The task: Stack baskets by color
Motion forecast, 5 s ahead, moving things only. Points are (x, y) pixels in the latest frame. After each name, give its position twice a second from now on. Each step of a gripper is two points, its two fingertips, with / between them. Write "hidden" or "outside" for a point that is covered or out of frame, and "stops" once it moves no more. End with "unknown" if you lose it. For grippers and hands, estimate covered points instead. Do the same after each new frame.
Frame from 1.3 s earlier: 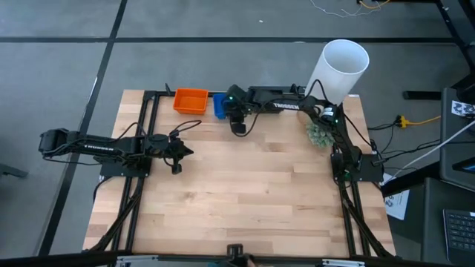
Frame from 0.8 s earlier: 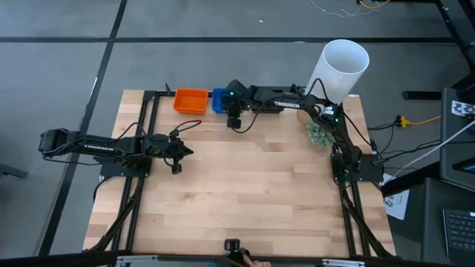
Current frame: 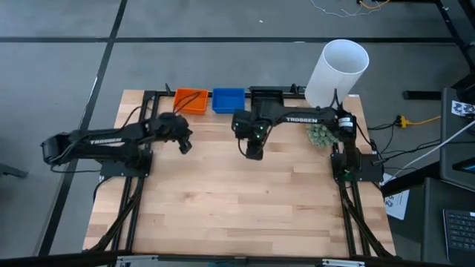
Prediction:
robot's left gripper: (193, 133)/(193, 133) (197, 123)/(197, 123) (203, 115)/(203, 115) (202, 113)/(202, 113) (212, 143)/(212, 143) (189, 158)/(189, 158) (179, 158)/(179, 158) (186, 160)/(186, 160) stops
robot's right gripper: (251, 148)/(252, 144) (256, 164)/(256, 160) (257, 171)/(257, 167) (258, 175)/(258, 171) (261, 180)/(262, 175) (271, 178)/(271, 173) (290, 174)/(288, 170) (301, 167)/(299, 162) (305, 162)/(303, 158) (298, 173)/(297, 168) (299, 169)/(297, 164)

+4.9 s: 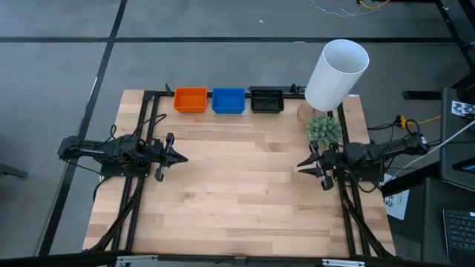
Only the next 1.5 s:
robot's right gripper: (298, 171)/(297, 167) (300, 164)/(299, 160) stops

